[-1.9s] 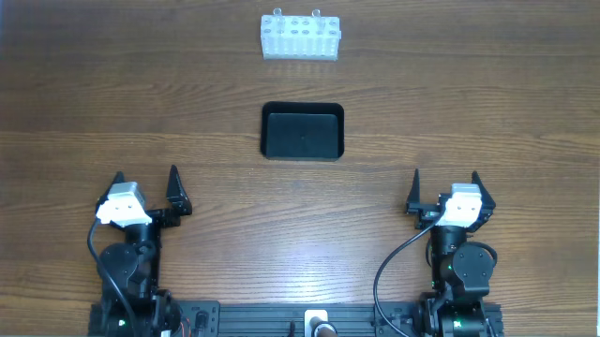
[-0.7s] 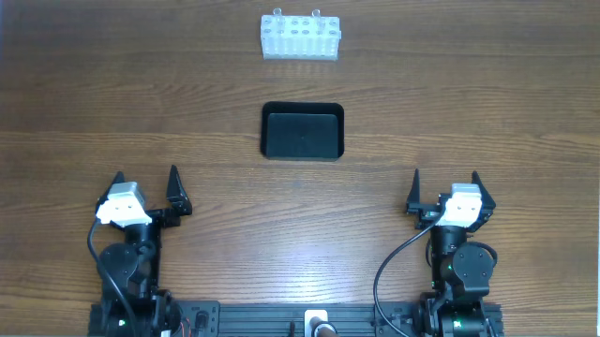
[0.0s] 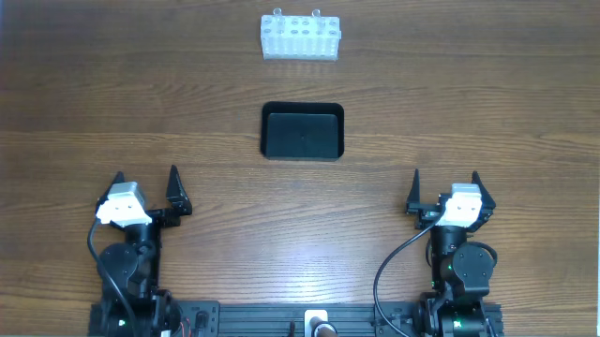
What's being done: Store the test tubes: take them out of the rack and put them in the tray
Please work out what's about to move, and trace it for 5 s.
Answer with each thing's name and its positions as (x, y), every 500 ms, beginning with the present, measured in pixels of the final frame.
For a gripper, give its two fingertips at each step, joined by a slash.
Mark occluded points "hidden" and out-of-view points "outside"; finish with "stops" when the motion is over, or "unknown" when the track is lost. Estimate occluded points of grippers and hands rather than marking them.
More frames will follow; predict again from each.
left gripper: (119, 171)/(173, 165) (119, 171)/(173, 165) (116, 150)/(172, 143) (123, 77)/(182, 74) (178, 22)/(231, 25) (234, 4)/(277, 5) (253, 9)/(293, 9) (263, 12)/(301, 12) (267, 15)/(301, 15) (270, 19)/(302, 19) (270, 19)/(300, 18)

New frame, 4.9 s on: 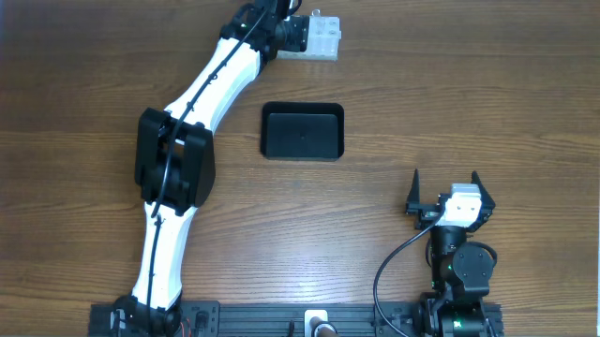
clear glass test tube: hidden hidden hidden hidden (280, 33) (277, 55) (272, 83) (267, 110) (277, 129) stops
left gripper: (270, 20)/(301, 19) (271, 17)/(298, 17) (277, 21)/(286, 21) (276, 19)/(285, 19) (276, 18)/(284, 18) (272, 39)/(280, 39) (267, 66)/(274, 66) (262, 93)/(269, 93) (273, 109)/(280, 109) stops

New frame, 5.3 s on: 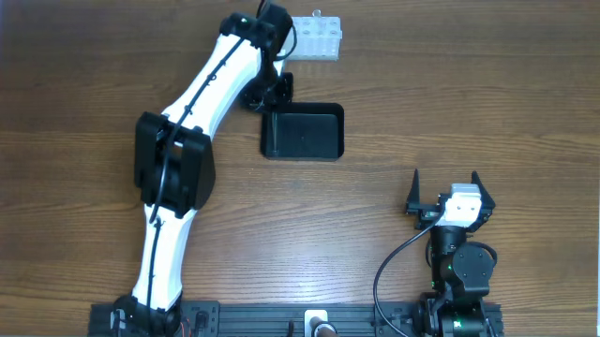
left gripper: (271, 112)/(278, 112) (271, 116)/(280, 116) (267, 116)/(283, 116) (266, 108)/(283, 108) (265, 65)/(285, 65) (272, 24)/(292, 24) (272, 14)/(291, 14) (269, 9)/(289, 9) (269, 9)/(288, 9) (268, 10)/(287, 10) (270, 13)/(285, 13)

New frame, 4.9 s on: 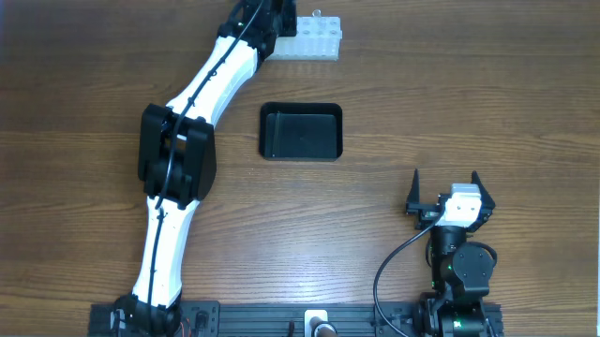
clear glass test tube: hidden hidden hidden hidden (278, 12) (273, 52) (281, 104) (284, 123) (285, 130) (288, 133) (288, 134)
left gripper: (269, 13)/(286, 13) (274, 13)/(282, 13) (274, 13)/(282, 13) (275, 13)/(283, 13) outside (265, 33)/(273, 33) (276, 84)/(284, 84) (280, 103)/(287, 103) (281, 109)/(289, 109) (284, 112)/(292, 112) (284, 115)/(292, 115)

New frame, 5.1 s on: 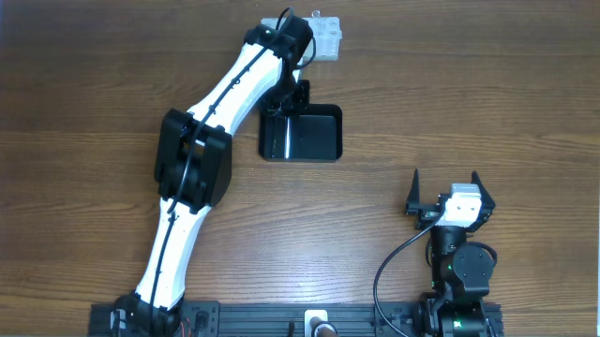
left gripper: (284, 116)/(292, 116) (282, 114)/(299, 114) (283, 107)/(301, 107) (264, 80)/(289, 81) (244, 54)/(278, 54) (193, 51)/(241, 52) (145, 73)/(203, 73) (131, 110)/(186, 105) (118, 148)/(169, 138) (112, 171)/(163, 160) (117, 170)/(174, 166)

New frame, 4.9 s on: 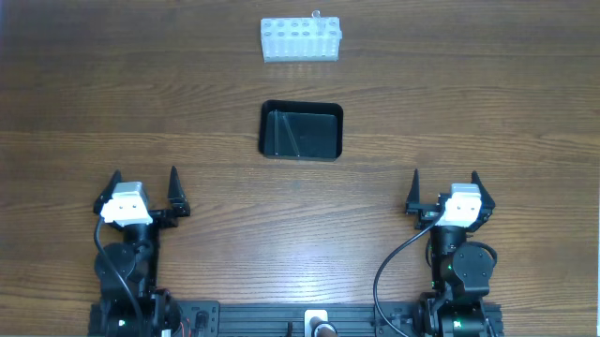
right gripper: (416, 168)/(474, 170) (416, 168)/(474, 170) (416, 168)/(474, 170) (419, 169)/(478, 171) (427, 159)/(493, 160) (416, 100)/(483, 100) (405, 41)/(473, 39) (343, 17)/(400, 13) (311, 14)/(363, 9) (303, 15)/(351, 11) (302, 20)/(347, 17)

